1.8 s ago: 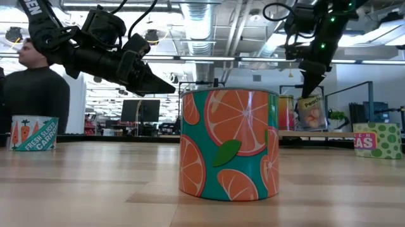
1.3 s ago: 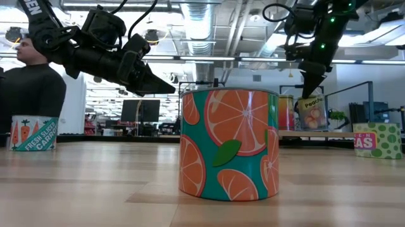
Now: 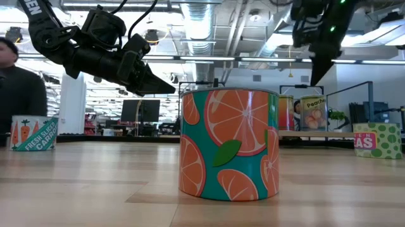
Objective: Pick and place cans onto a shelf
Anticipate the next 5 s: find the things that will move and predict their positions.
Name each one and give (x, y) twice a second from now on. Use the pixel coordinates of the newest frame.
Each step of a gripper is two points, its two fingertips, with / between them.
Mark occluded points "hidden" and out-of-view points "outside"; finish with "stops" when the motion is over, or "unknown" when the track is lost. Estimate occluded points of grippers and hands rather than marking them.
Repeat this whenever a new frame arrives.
green peas can: (378, 141) (378, 141) (378, 141) (371, 132) (348, 105) (344, 115) (345, 117) (347, 118) (346, 119) stops
robot's right gripper: (311, 84)/(311, 84) (350, 94)/(350, 95) (376, 127)/(377, 124) (370, 118)/(370, 118) (342, 97)/(342, 97) (345, 107)/(345, 107) (343, 109)/(343, 108) (345, 110)/(345, 110) (341, 110)/(341, 109) stops

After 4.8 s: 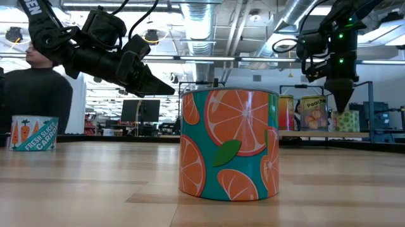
sliced carrots can: (34, 133) (34, 133) (34, 133) (34, 133) (34, 133) (34, 133) (34, 133) (65, 134) (181, 99) hidden hidden
robot's left gripper: (174, 92)/(174, 92) (173, 93)/(173, 93) (173, 93)/(173, 93) (175, 94)/(175, 94) (169, 104)/(169, 104) (96, 106)/(96, 106) (45, 115)/(47, 118) (69, 124)/(69, 124) (176, 88)/(177, 88) (215, 105)/(215, 105) (225, 116)/(225, 116)
robot's right gripper: (340, 111)/(341, 110) (338, 96)/(339, 95) (305, 76)/(305, 76) (283, 65)/(283, 66) (280, 69)/(280, 69) (277, 72)/(277, 72) (277, 72)/(277, 72) (277, 72)/(277, 72) (277, 71)/(277, 71) stops

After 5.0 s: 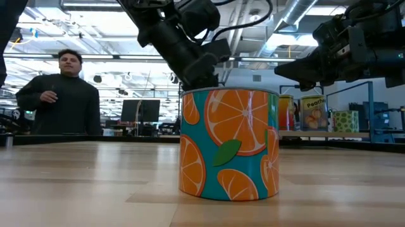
sliced carrots can: hidden hidden hidden hidden hidden hidden hidden (263, 76) (302, 76) (310, 101) (319, 116)
robot's left gripper: (225, 116)/(225, 116) (227, 114)/(228, 113) (220, 78)/(220, 78) (181, 72)/(181, 72) (171, 85)/(171, 85) (169, 94)/(169, 94) (168, 96)/(168, 96) stops
robot's right gripper: (276, 69)/(276, 69) (276, 70)/(276, 70) (276, 75)/(276, 75) (257, 81)/(257, 82) (243, 86)/(242, 88) (237, 115)/(237, 114) (243, 130)/(243, 128) (262, 55)/(262, 55) (299, 72)/(300, 72) (304, 96)/(304, 96) (310, 107)/(311, 107)

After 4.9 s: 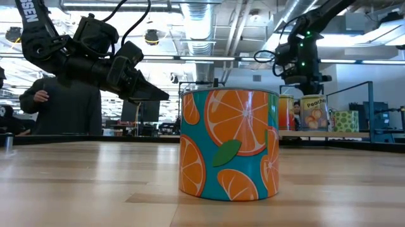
robot's left gripper: (168, 97)/(168, 97) (168, 97)/(168, 97) (168, 97)/(168, 97) (168, 97)/(168, 97) (168, 97)/(168, 97) (168, 97)/(168, 97) (168, 97)/(168, 97) (167, 97)/(167, 97) (171, 94)/(171, 94) (174, 92)/(174, 92) (72, 40)/(72, 40)
robot's right gripper: (310, 106)/(311, 106) (315, 112)/(315, 111) (315, 112)/(317, 111) (315, 112)/(318, 111) (316, 112)/(319, 111) (317, 112)/(320, 111) (313, 107)/(317, 106) (299, 74)/(299, 74) (277, 48)/(277, 48) (280, 38)/(280, 38) (279, 42)/(279, 42)

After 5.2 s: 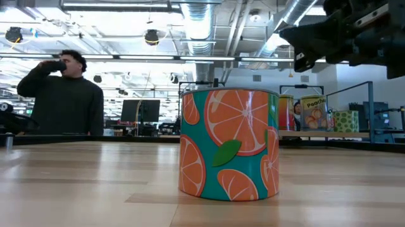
yellow and red corn can: hidden hidden hidden hidden hidden hidden (134, 89) (193, 92) hidden hidden hidden
robot's left gripper: outside outside outside outside outside outside (137, 57)/(137, 57) (211, 76)/(211, 76) (234, 86)/(234, 86) (238, 96)/(238, 96) (241, 74)/(243, 73)
robot's right gripper: (283, 32)/(283, 32) (274, 28)/(274, 28) (265, 33)/(264, 34) (265, 35)/(264, 35) (264, 37)/(264, 37) (264, 36)/(264, 36) (265, 30)/(265, 31) (280, 13)/(280, 13) (275, 17)/(275, 17) (274, 25)/(274, 25) (274, 26)/(274, 26)

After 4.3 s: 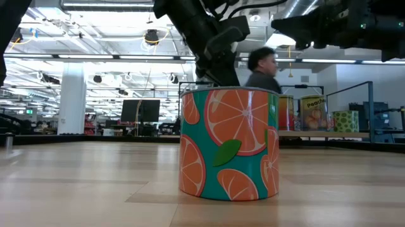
robot's left gripper: (238, 96)/(238, 96) (240, 94)/(242, 93) (232, 49)/(232, 49) (186, 63)/(186, 62) (175, 83)/(175, 83) (171, 93)/(172, 93) (170, 96)/(170, 96) stops
robot's right gripper: (274, 23)/(274, 23) (274, 26)/(274, 26) (274, 26)/(274, 26) (260, 38)/(260, 38) (254, 78)/(254, 79) (236, 100)/(238, 97) (237, 108)/(237, 107) (239, 46)/(239, 46) (260, 58)/(260, 58) (261, 87)/(261, 87) (261, 95)/(261, 95)

